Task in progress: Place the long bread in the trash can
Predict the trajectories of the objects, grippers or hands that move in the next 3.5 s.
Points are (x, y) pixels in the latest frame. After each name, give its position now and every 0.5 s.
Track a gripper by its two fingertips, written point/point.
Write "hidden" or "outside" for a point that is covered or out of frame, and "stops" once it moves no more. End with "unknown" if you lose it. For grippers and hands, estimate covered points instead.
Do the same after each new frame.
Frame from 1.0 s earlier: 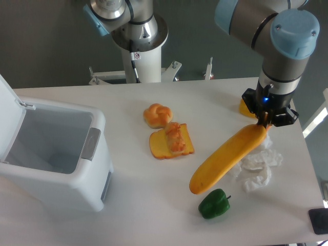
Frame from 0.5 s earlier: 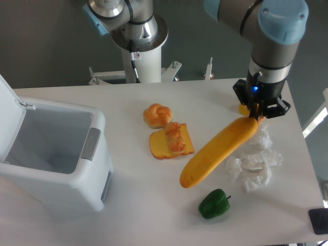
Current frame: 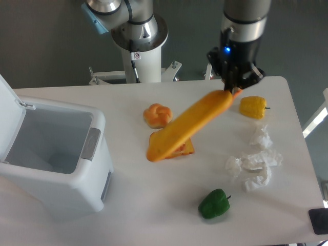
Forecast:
long orange bread: (191, 125) (149, 106) (108, 108) (74, 111) (69, 117) (80, 124) (66, 171) hidden
gripper: (232, 92)/(232, 92) (190, 71)/(190, 71) (153, 75)/(153, 75) (120, 81)/(117, 79) (114, 90)/(106, 83) (121, 101)/(102, 84) (126, 104)/(96, 87) (185, 122)/(150, 112)

